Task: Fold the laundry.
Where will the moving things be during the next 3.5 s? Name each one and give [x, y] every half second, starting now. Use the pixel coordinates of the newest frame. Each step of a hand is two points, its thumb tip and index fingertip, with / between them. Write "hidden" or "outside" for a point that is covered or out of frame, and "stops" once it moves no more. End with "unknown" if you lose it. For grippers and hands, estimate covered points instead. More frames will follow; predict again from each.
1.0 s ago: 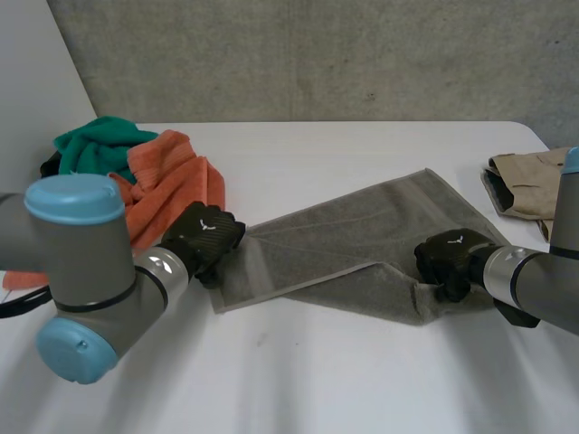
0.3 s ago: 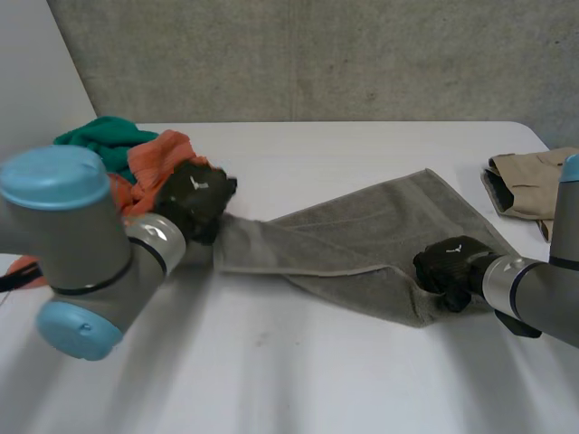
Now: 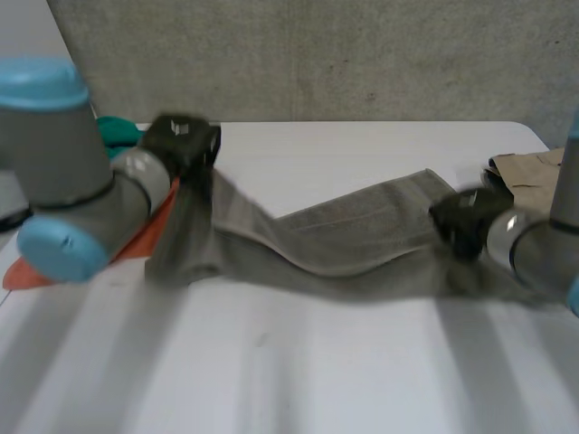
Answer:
gray towel: [342, 243] [294, 47] [320, 221] [318, 221] [317, 221] [313, 213] [325, 243] [344, 289]
left black-gloved robot hand: [213, 161]/[206, 167] [118, 7]/[109, 11] [145, 200]/[145, 187] [135, 196]/[134, 183] [133, 198]/[133, 184] [133, 199]/[134, 184] [135, 257]/[138, 242] [137, 335]/[143, 318]
right black-gloved robot hand: [455, 252]/[441, 238] [459, 108]/[448, 81] [410, 282]/[395, 244] [473, 299]/[453, 261] [469, 292]/[452, 252] [468, 264]/[456, 237] [511, 286]/[496, 267] [567, 336]/[546, 318]

